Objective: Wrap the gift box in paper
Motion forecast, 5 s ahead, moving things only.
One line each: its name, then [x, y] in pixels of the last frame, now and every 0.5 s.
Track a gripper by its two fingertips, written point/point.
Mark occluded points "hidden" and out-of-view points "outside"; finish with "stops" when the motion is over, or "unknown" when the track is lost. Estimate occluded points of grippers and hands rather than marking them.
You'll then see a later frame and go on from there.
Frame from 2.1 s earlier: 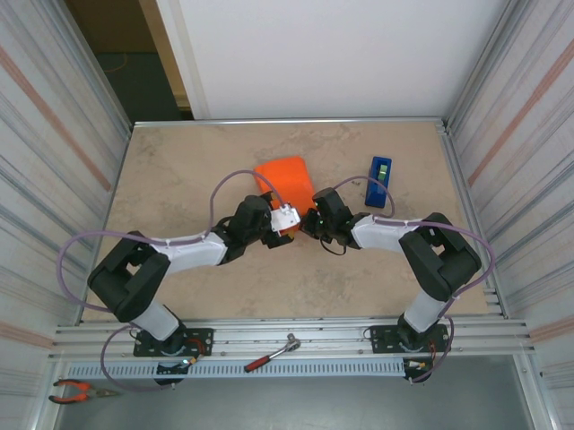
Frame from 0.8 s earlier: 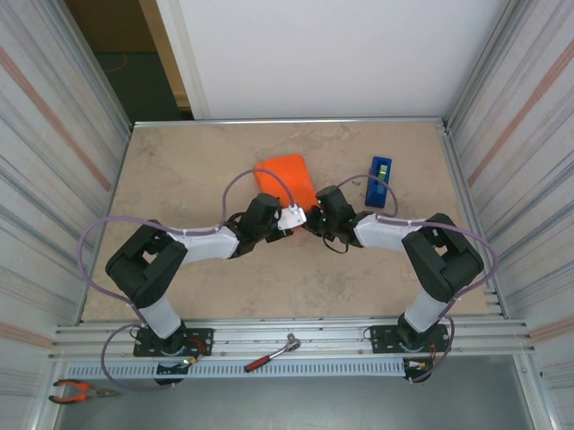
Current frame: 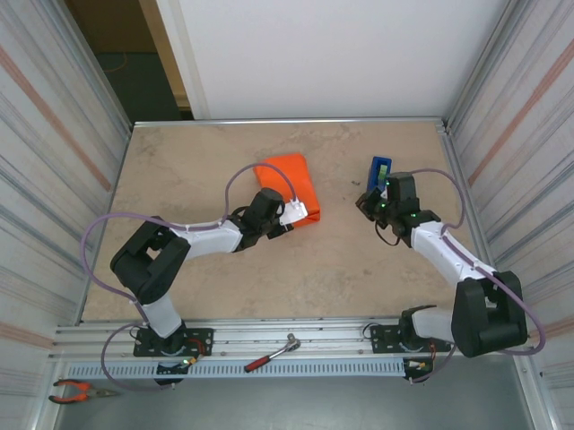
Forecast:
robot's right gripper: [359, 201]/[359, 202] [313, 234]/[314, 234] [306, 218]/[306, 218] [323, 206]/[323, 206] [385, 182]/[394, 195] [389, 184]/[394, 190] [381, 180]/[386, 187] [381, 183]/[384, 188] [382, 185]/[382, 185] [381, 177]/[382, 177] [380, 191]/[381, 191]

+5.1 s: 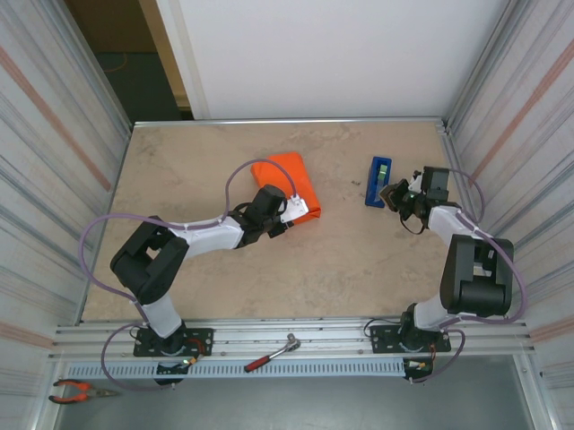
robot's right gripper: [380, 193]/[380, 194] [379, 203]/[379, 203] [376, 202]/[377, 203] [370, 204]/[370, 204] [357, 205]/[357, 206] [316, 227]/[316, 227] [305, 221]/[306, 221] [302, 219]/[303, 219] [300, 217]/[301, 217] stops

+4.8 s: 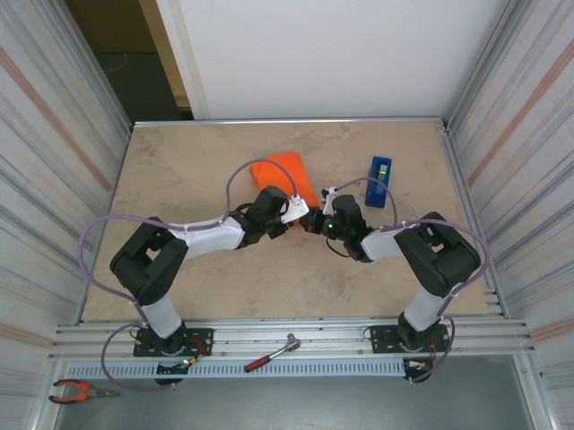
robot's right gripper: [298, 214]/[299, 214] [298, 213]/[298, 214] [298, 213]/[299, 214] [299, 214]/[301, 215] [299, 214]/[301, 215] [299, 214]/[302, 215] [299, 214]/[303, 215] [300, 214]/[305, 215] [309, 217]/[313, 218] [302, 229]/[303, 229] [302, 218]/[302, 218]

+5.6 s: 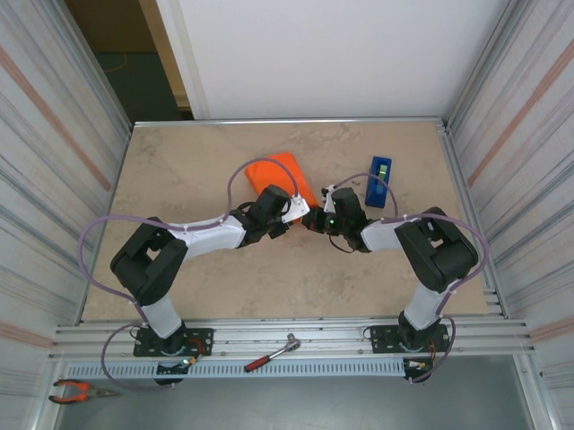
robot's left gripper: [283, 208]/[288, 217] [283, 208]/[288, 217] [283, 208]/[288, 217] [282, 208]/[287, 218] [281, 208]/[287, 219] [256, 184]/[269, 193] [249, 188]/[263, 196] [249, 189]/[263, 196] [249, 191]/[262, 198] [232, 187]/[251, 190] [241, 184]/[254, 176]
robot's right gripper: [302, 216]/[302, 217] [303, 222]/[304, 222] [297, 214]/[297, 214] [309, 217]/[309, 217] [303, 222]/[303, 222] [293, 203]/[293, 203] [292, 214]/[292, 214] [292, 214]/[292, 214] [289, 211]/[289, 211] [293, 198]/[300, 200] [307, 192]/[320, 197]

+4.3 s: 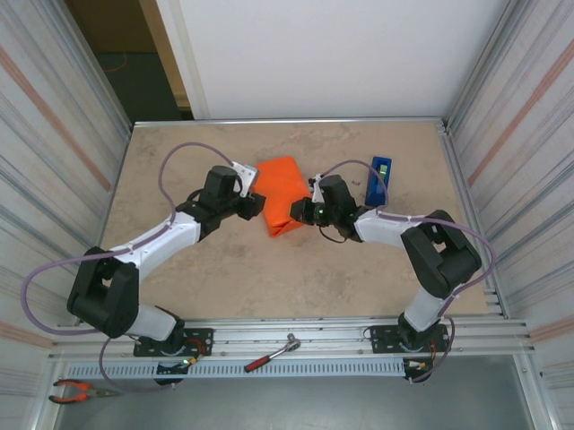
gift box in orange wrapping paper: [283, 195] [283, 195] [284, 197] [286, 204] [285, 197] [285, 190] [284, 185] [284, 185] [285, 190] [285, 199] [285, 207]
robot's left gripper: [246, 191]/[261, 197] [229, 183]/[245, 177] [253, 182]/[263, 175] [249, 182]/[259, 175] [249, 170]/[259, 163] [250, 170]/[261, 164] [256, 168]/[268, 161] [258, 162]/[270, 154] [269, 163]/[271, 161] [274, 144]/[274, 144] [273, 181]/[273, 181]
robot's right gripper: [290, 209]/[290, 209] [305, 187]/[318, 192] [301, 204]/[311, 207] [310, 220]/[320, 223] [283, 257]/[283, 257] [284, 230]/[284, 230] [301, 197]/[307, 199] [302, 185]/[314, 190] [300, 193]/[311, 197] [316, 171]/[328, 177] [330, 179]/[346, 186]

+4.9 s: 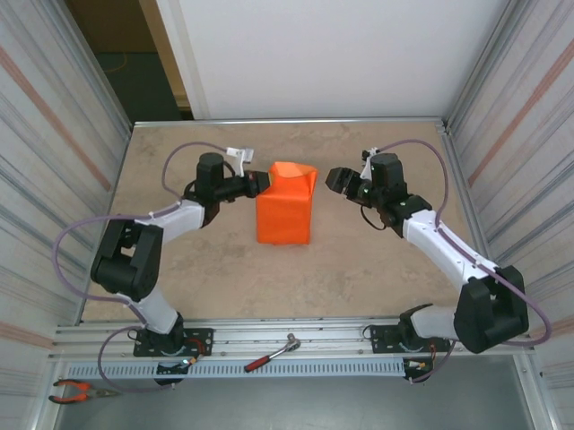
gift box in orange wrapping paper: [285, 206] [284, 213] [283, 219] [283, 222] [283, 222] [283, 220] [283, 216] [288, 208] stops
robot's left gripper: [274, 177]/[274, 177] [275, 193]/[277, 195] [262, 187]/[275, 194] [242, 181]/[260, 188] [241, 206]/[261, 213] [251, 197]/[272, 202] [262, 195]/[276, 198] [267, 187]/[281, 189] [262, 206]/[275, 209] [261, 190]/[280, 195] [265, 192]/[280, 195]
robot's right gripper: [329, 176]/[345, 184] [311, 194]/[331, 199] [300, 200]/[324, 203] [296, 198]/[323, 199] [295, 210]/[324, 209] [294, 209]/[321, 209] [295, 203]/[313, 204] [301, 194]/[317, 195] [299, 211]/[315, 213] [300, 204]/[316, 207] [301, 200]/[316, 202]

